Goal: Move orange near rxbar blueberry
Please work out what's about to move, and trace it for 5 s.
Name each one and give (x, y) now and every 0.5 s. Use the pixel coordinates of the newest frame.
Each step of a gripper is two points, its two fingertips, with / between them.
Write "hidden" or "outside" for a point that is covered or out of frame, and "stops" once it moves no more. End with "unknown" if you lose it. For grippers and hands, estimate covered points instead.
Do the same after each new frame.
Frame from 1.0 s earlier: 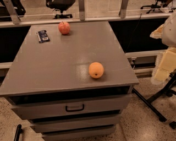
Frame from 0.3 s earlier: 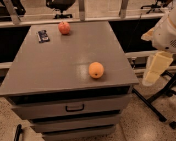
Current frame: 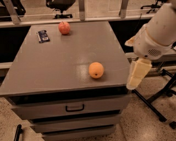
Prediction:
orange: (96, 70) (96, 70) (96, 70) (94, 72) (93, 72) (85, 62) (75, 49) (72, 48) (70, 47) (68, 41) (63, 39)
robot gripper with yellow fingers: (130, 88)/(126, 44) (110, 90)/(106, 52) (95, 90)/(93, 58) (89, 86)/(86, 65) (86, 82)/(84, 67) (78, 72)/(77, 58) (66, 57)/(65, 44) (64, 55)/(64, 43) (62, 53)/(62, 41) (60, 47)/(61, 35) (55, 44)/(57, 33)

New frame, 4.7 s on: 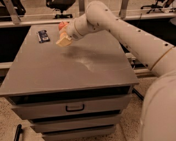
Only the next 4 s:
orange: (66, 39) (61, 39) (58, 38) (58, 38) (55, 39) (52, 40) stops
robot gripper with yellow fingers: (58, 45)/(60, 33) (54, 44)/(56, 33) (50, 41)/(54, 31) (50, 41)/(54, 31) (49, 45)/(56, 29) (47, 50)/(59, 26) (46, 49)/(59, 25) (50, 44)/(61, 17) (57, 34)/(68, 4)

